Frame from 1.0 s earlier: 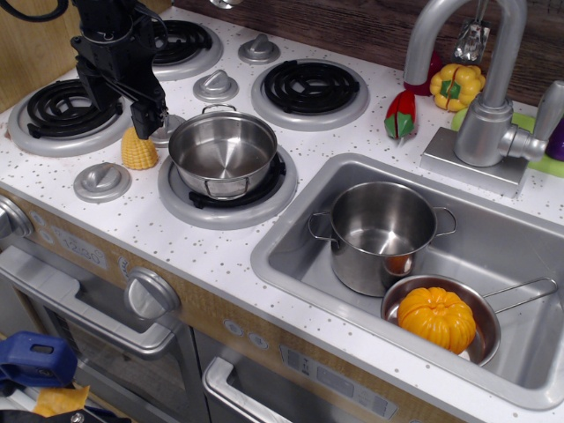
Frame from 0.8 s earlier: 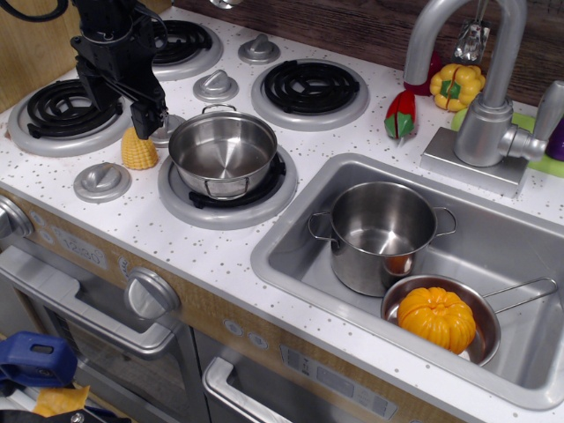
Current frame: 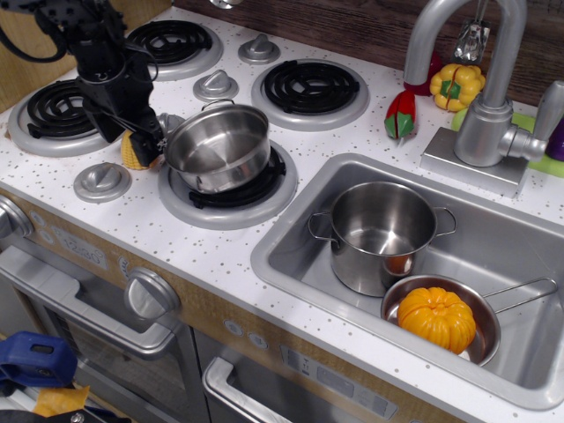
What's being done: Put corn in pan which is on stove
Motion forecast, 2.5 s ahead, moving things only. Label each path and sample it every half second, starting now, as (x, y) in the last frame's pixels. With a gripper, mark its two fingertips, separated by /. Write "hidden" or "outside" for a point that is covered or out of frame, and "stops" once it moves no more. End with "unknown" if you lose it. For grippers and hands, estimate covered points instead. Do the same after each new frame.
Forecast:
yellow toy corn: (138, 149) (130, 140) (124, 127) (153, 95) (223, 115) (220, 142)
shallow two-handled steel pan: (218, 147) (218, 142) (234, 150) stops
black robot gripper: (110, 142)/(144, 166) (108, 140)/(138, 161) (102, 126)/(133, 148) (132, 92)/(164, 117) (199, 113)/(235, 137) (202, 125)/(246, 152)

